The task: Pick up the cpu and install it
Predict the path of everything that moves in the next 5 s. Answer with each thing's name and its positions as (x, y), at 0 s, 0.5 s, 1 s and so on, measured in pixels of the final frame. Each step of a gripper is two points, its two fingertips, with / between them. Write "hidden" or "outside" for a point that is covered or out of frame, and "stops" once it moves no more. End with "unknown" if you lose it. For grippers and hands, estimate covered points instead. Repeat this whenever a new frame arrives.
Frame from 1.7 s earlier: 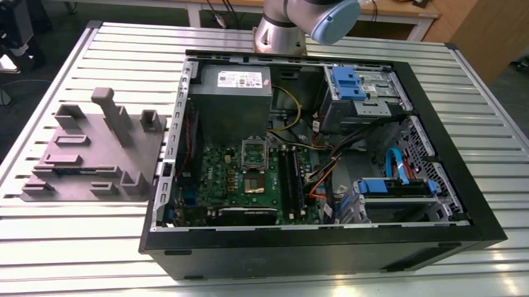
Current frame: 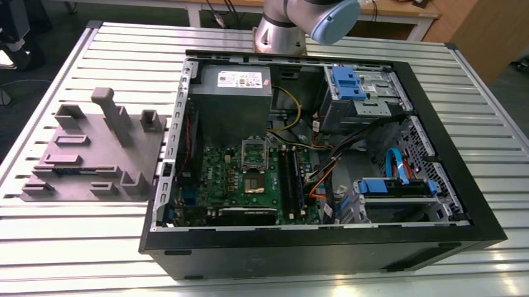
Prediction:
square silver CPU: (2, 60) (2, 60) (2, 60) (6, 60) (14, 60) (24, 61) (34, 61) (40, 64) (41, 68) (49, 70) (56, 71)
gripper: (29, 74)/(1, 73) (29, 73)/(1, 72) (29, 73)/(1, 72) (33, 73)/(5, 72) (41, 73)/(14, 73) (53, 74)/(25, 73) (62, 74)/(35, 73) (66, 75)/(38, 74) (66, 81)/(38, 80) (73, 83)/(45, 82) (81, 83)/(52, 82)

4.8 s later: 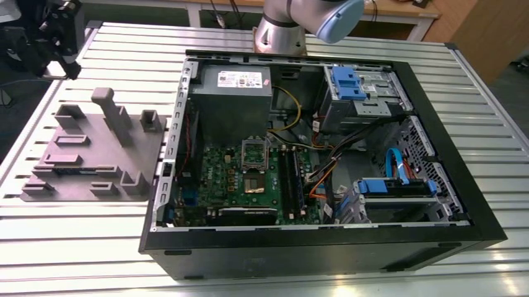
square silver CPU: (55, 71) (59, 72) (64, 72) (69, 73) (76, 74) (84, 74) (92, 75) (106, 76) (120, 77) (135, 78) (151, 79)
gripper: (78, 83)/(50, 82) (84, 83)/(56, 82) (88, 84)/(60, 83) (91, 84)/(63, 83) (98, 85)/(70, 84) (107, 85)/(79, 84) (113, 86)/(86, 85) (125, 87)/(97, 86) (139, 88)/(112, 87) (155, 88)/(128, 87) (170, 89)/(143, 88)

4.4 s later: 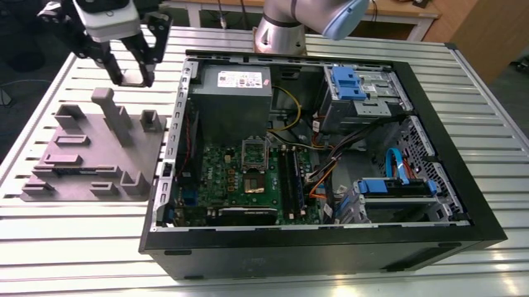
square silver CPU: (131, 78) (148, 79) (165, 80) (182, 81) (198, 82) (214, 83) (224, 84) (230, 85) (238, 86) stops
gripper: (151, 88)/(124, 87) (167, 89)/(140, 88) (184, 90)/(157, 89) (199, 91)/(173, 90) (215, 91)/(189, 90) (230, 92)/(205, 91) (243, 92)/(217, 92) (245, 94)/(219, 92) (253, 94)/(228, 93) (258, 95)/(233, 93) (258, 95)/(233, 93)

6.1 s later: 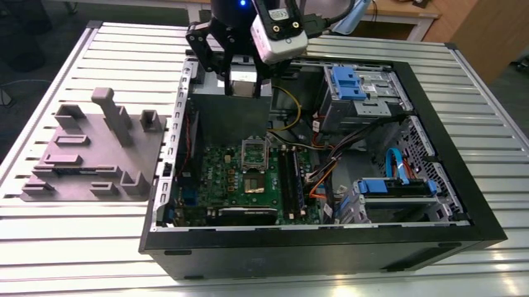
square silver CPU: (242, 89) (243, 95) (244, 101) (245, 105) (247, 108) (250, 110) (250, 110) (250, 111) (250, 112) (250, 117) (250, 123)
gripper: (258, 97)/(233, 96) (259, 102)/(234, 101) (260, 108)/(235, 107) (261, 113)/(236, 112) (262, 115)/(237, 115) (265, 118)/(241, 118) (265, 118)/(241, 118) (265, 118)/(241, 118) (265, 118)/(241, 118) (265, 125)/(241, 125) (265, 130)/(241, 130)

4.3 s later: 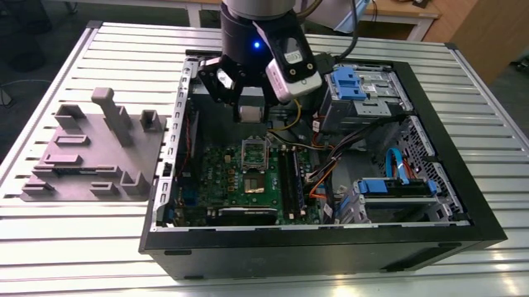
square silver CPU: (250, 114) (250, 120) (250, 125) (250, 126) (250, 128) (252, 131) (253, 135) (255, 138) (255, 142) (255, 145) (255, 148)
gripper: (265, 122)/(241, 121) (265, 128)/(241, 128) (265, 132)/(241, 132) (265, 133)/(241, 133) (265, 134)/(241, 134) (265, 138)/(242, 138) (269, 141)/(246, 141) (269, 144)/(246, 144) (269, 148)/(246, 148) (269, 152)/(246, 152) (270, 155)/(247, 155)

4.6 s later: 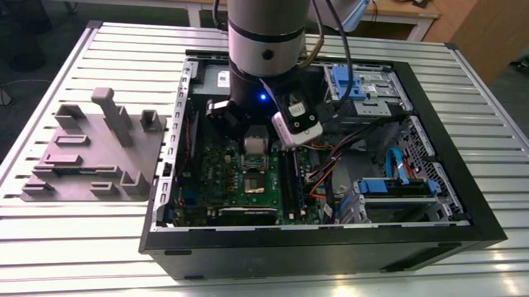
square silver CPU: (255, 146) (256, 149) (256, 153) (256, 156) (256, 160) (256, 163) (256, 165) (256, 167) (256, 169) stops
gripper: (269, 153)/(247, 153) (270, 156)/(248, 156) (271, 159)/(249, 159) (271, 162)/(249, 162) (271, 166)/(249, 166) (271, 169)/(249, 169) (271, 172)/(249, 171) (271, 172)/(249, 171) (270, 174)/(249, 174) (270, 177)/(249, 177) (270, 180)/(249, 180)

